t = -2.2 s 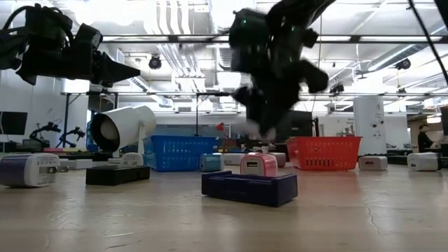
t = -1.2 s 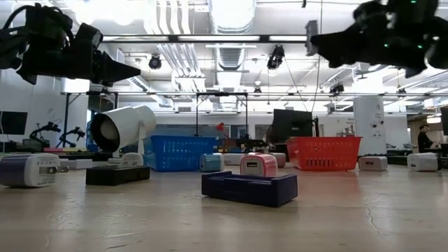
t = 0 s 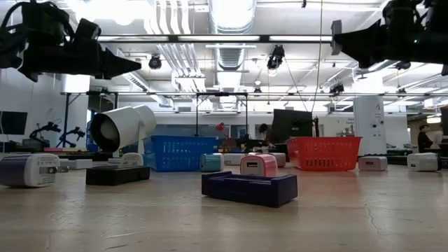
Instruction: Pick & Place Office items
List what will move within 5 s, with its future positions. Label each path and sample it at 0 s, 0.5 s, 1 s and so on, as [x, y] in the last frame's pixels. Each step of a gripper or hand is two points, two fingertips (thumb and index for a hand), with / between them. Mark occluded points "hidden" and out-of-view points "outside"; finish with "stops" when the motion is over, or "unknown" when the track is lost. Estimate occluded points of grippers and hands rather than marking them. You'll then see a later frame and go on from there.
flat gray battery: [336, 38] [315, 81] [311, 102] hidden hidden hidden hidden hidden hidden hidden hidden
robot's right gripper: [332, 40]/[330, 44] [313, 84]/[314, 87] [313, 104]/[313, 105] [317, 116]/[316, 117] [318, 144]/[315, 144] [320, 156]/[316, 155] [317, 130]/[312, 131] [298, 25]/[294, 32] [327, 26]/[326, 27] [332, 37]/[332, 37] [332, 42]/[332, 42]

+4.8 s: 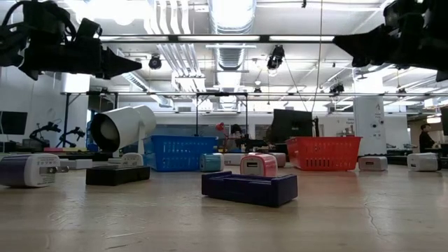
white USB charger: [234, 159] [234, 159] [234, 159] [234, 159] [234, 159] [234, 159] [234, 159] [232, 158] [225, 142] [209, 81] [174, 48]
human hand: outside outside outside outside outside [176, 76]/[143, 59] [150, 127]/[119, 113] [125, 178]/[94, 167] outside outside outside
robot's left gripper: [142, 67]/[142, 67] [143, 65]/[143, 65] [172, 74]/[172, 74] [224, 105]/[224, 105] [238, 137]/[233, 142] [238, 147]/[229, 150] [240, 155]/[231, 160] [239, 157]/[234, 161] [226, 140]/[222, 141] [217, 77]/[214, 74] [171, 47]/[169, 41]
robot's right gripper: [332, 40]/[332, 40] [332, 42]/[332, 42] [332, 42]/[332, 42] [331, 46]/[331, 46] [330, 53]/[330, 53] stops

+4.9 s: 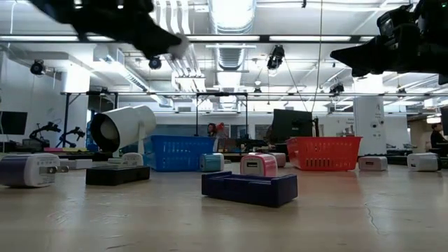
white USB charger: [178, 46] [158, 54] [139, 57] [129, 54] [137, 67] [165, 103] [181, 130] hidden hidden hidden hidden
robot's left gripper: [181, 48]/[179, 43] [153, 51]/[151, 47] [144, 62]/[141, 54] [131, 54]/[126, 45] [138, 65]/[136, 56] [173, 109]/[173, 103] [183, 144]/[185, 141] [182, 143]/[185, 139] [183, 79]/[178, 73] [147, 38]/[146, 37] [137, 52]/[137, 52]

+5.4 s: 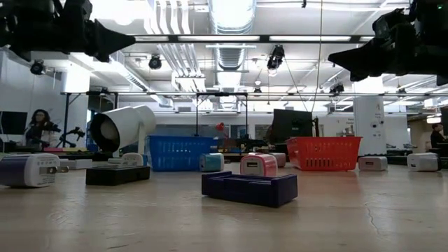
robot's left gripper: [135, 41]/[135, 41] [136, 41]/[135, 41] [136, 41]/[136, 41] [136, 42]/[136, 42] [139, 45]/[139, 45] [142, 52]/[142, 51] stops
robot's right gripper: [328, 57]/[328, 57] [348, 69]/[348, 69] [359, 49]/[359, 49] [394, 83]/[394, 83] outside outside outside outside outside outside outside

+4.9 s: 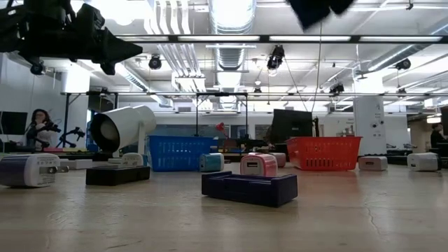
dark blue battery holder: [308, 10] [342, 3] [367, 14] [354, 32] [332, 51] [320, 97] hidden hidden hidden hidden hidden
robot's left gripper: [143, 51]/[143, 51] [143, 51]/[143, 51] [143, 52]/[143, 51] [142, 59]/[142, 59] [143, 61]/[143, 61] [143, 62]/[143, 62] [143, 62]/[143, 62] [143, 60]/[143, 60] [143, 60]/[143, 60] [143, 59]/[143, 59] [145, 68]/[145, 68]
robot's right gripper: [301, 3]/[300, 6] outside [365, 11]/[363, 13] [363, 18]/[362, 19] [335, 44]/[336, 44] [304, 105]/[305, 105] [320, 138]/[320, 138] [317, 139]/[317, 138] [297, 31]/[295, 34] [338, 17]/[338, 17] [351, 21]/[351, 21]

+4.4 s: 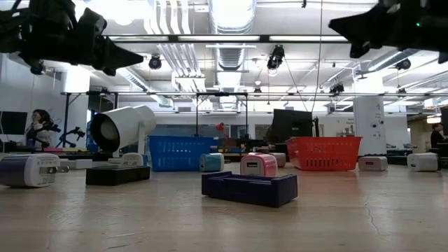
human hand: outside outside outside outside outside outside [183, 118]/[143, 102] outside outside outside [115, 50]/[53, 49]
robot's left gripper: [143, 60]/[143, 60] [145, 65]/[145, 65] [145, 71]/[145, 71] [149, 83]/[149, 83] [201, 84]/[201, 84] [242, 110]/[244, 110] [252, 144]/[259, 145] [251, 153]/[258, 155] [255, 153]/[260, 154] [254, 153]/[258, 154] [248, 155]/[250, 156]
robot's right gripper: [330, 23]/[330, 23] [349, 22]/[349, 22] [353, 40]/[353, 40] [355, 33]/[355, 33] [354, 36]/[354, 36] [352, 39]/[352, 39] [349, 46]/[349, 46] stops

